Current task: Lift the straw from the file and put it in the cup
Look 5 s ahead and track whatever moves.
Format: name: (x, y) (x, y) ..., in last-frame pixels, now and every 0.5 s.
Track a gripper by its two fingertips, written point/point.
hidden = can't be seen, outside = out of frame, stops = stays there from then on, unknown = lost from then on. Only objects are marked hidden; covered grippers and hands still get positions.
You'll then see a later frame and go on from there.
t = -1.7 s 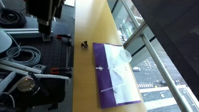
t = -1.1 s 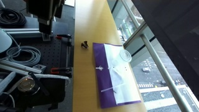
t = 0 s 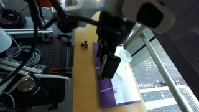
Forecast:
clear plastic straw: (113, 87) (113, 87) (113, 87) (113, 87) (113, 87) (113, 88) (115, 86) (130, 80) (141, 68) (143, 53) (143, 48)
gripper: (101, 78)/(99, 58) (119, 89)/(113, 71) (121, 85)/(117, 70) (122, 97)/(119, 82) (121, 97)/(119, 83) (118, 91)/(117, 85) (118, 87)/(118, 87) (131, 83)/(131, 83) (154, 68)/(154, 67) (158, 47)/(158, 47) (141, 49)/(141, 49)

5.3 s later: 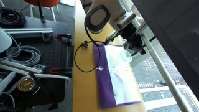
clear plastic straw: (142, 53) (149, 51) (151, 49) (146, 45) (143, 45) (142, 45) (144, 47) (145, 48) (141, 49) (138, 49) (136, 52)
gripper: (144, 53)/(144, 53) (153, 50)/(153, 50) (156, 46)/(156, 46) (149, 44)/(149, 44) (145, 43)/(145, 43) (144, 43)/(144, 43) (147, 45)/(147, 45) (149, 47)/(149, 47) (146, 46)/(146, 46) (142, 46)/(142, 46) (142, 48)/(142, 46)

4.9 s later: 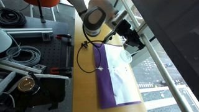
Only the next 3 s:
clear plastic straw: (138, 51) (127, 56) stops
gripper: (142, 48)/(142, 46) (141, 49)/(142, 43) (138, 50)/(138, 44) (146, 43)/(141, 37) (133, 50)/(127, 42) (111, 66)/(106, 53) (99, 69)/(94, 54)

